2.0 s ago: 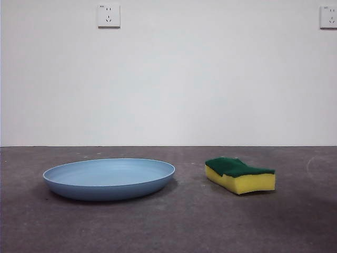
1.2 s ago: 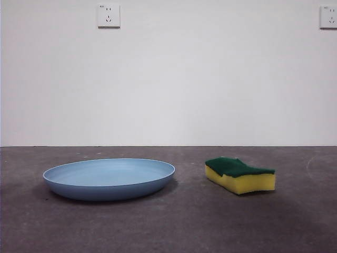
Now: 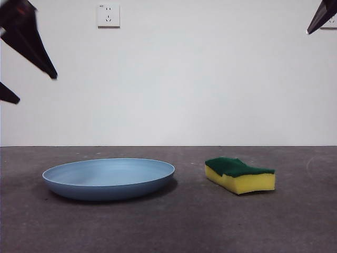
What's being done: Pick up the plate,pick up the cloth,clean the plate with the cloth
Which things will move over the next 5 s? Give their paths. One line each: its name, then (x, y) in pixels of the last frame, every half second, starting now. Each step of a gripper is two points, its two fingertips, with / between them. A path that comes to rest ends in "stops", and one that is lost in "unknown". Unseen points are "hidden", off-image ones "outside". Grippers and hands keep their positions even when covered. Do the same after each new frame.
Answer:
blue plate: (108, 179) (108, 179) (109, 178) (113, 164) (98, 127) (96, 128) (97, 127) (133, 120) (158, 123) (159, 121) (156, 121)
green and yellow sponge: (240, 176) (240, 176) (240, 176) (240, 176) (240, 176) (242, 176) (237, 169) (163, 88) (147, 104) (195, 132) (193, 114)
left gripper: (18, 102)/(55, 78) (41, 158)/(78, 153) (43, 178)/(73, 177) (65, 148)/(70, 147) (52, 107)/(57, 107) (51, 108)/(55, 108) (52, 107)/(56, 107) (84, 101)/(88, 101) (105, 100)/(110, 99) (106, 98)/(110, 97) (99, 103)/(103, 102)
right gripper: (308, 33)/(336, 50) (314, 41)/(336, 61) (314, 41)/(336, 63) (294, 50)/(332, 76) (233, 113)/(271, 117) (225, 174)/(258, 171) (232, 168)/(240, 165) (160, 85)/(168, 83) (142, 103)/(150, 101) (190, 132)/(198, 128) (188, 114)/(195, 111)

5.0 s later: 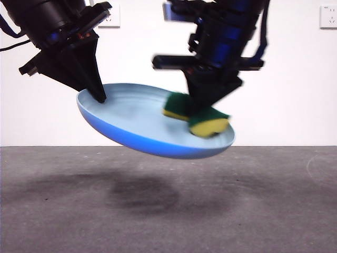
blue plate: (155, 121) (161, 123) (159, 116) (149, 120) (154, 110) (116, 142) (110, 170) (108, 179) stops
green and yellow sponge: (195, 114) (137, 104) (203, 137) (174, 111) (136, 117) (201, 86) (238, 40) (257, 60) (256, 147) (261, 172) (264, 177)
left gripper: (98, 103)/(103, 102) (106, 101)/(111, 99) (104, 95)/(108, 94) (93, 103)/(97, 102) (101, 97)/(105, 95) (68, 125)/(72, 125) (63, 160)/(67, 160) (61, 131)/(96, 130) (46, 49)/(94, 46) (33, 50)/(84, 49) (27, 59)/(79, 59)
right gripper: (191, 114)/(198, 111) (128, 106)/(137, 103) (198, 136)/(206, 133) (172, 111)/(179, 109) (132, 118)/(141, 114) (196, 86)/(204, 83) (231, 38)/(239, 35) (250, 58)/(258, 55) (252, 144)/(259, 142) (241, 174)/(271, 168) (230, 181)/(283, 173)

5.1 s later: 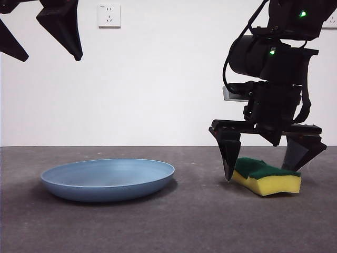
left gripper: (26, 60)/(78, 60) (42, 57)/(63, 59) (32, 75)/(35, 71) (17, 77)/(20, 73) (3, 75)/(6, 72) outside outside outside outside outside outside
right gripper: (228, 181)/(284, 173) (248, 117)/(263, 118) (253, 91)/(256, 95) (267, 88)/(270, 93) (267, 88)/(270, 93) (267, 88)/(270, 93) (267, 88)/(270, 93) (267, 88)/(270, 93) outside outside outside

